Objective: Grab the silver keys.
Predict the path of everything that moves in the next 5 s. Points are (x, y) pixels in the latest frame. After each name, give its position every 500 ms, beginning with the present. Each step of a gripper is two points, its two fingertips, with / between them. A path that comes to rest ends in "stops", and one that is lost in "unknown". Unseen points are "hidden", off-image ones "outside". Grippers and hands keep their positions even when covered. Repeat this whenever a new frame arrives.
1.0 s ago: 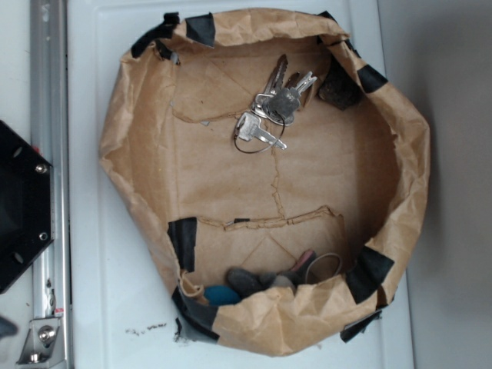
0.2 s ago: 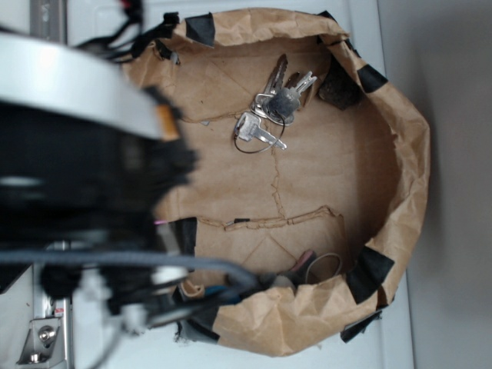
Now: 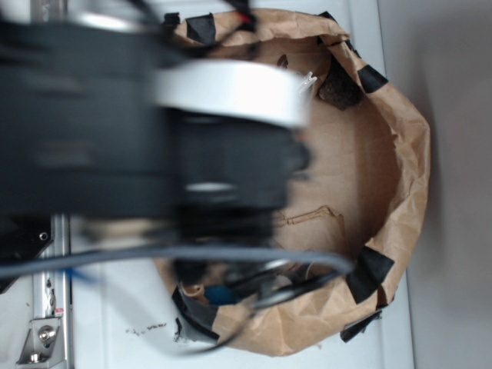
bunch of silver keys: (273, 105) hidden (273, 105) (273, 105) (273, 105) (271, 106) (269, 106) (253, 127) (238, 148) (232, 164) (232, 164)
robot's right gripper: (236, 153)/(266, 249) (287, 144)/(304, 222) (246, 123)/(263, 188) (248, 129)/(266, 191) (250, 139)/(266, 191) (249, 152)/(257, 175) (250, 156)/(255, 172) (253, 154)/(259, 170) (254, 162)/(262, 181) (268, 146)/(277, 169) (262, 148)/(276, 193)

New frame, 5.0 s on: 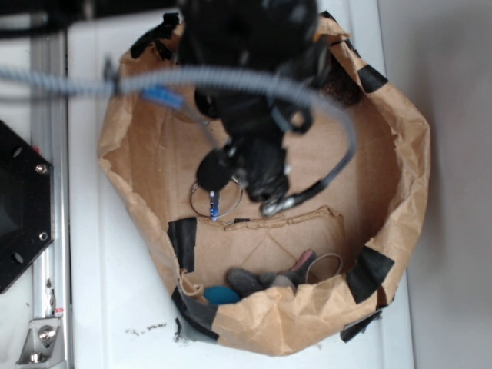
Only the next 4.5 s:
robot's right gripper: (262, 148)/(276, 193) (253, 144)/(269, 214) (249, 159)/(266, 223) (232, 187)/(253, 249) (231, 183)/(256, 241) (227, 190)/(247, 234) (229, 197)/(238, 218) (227, 201)/(234, 216) (226, 194)/(233, 212) (275, 169)/(286, 191)

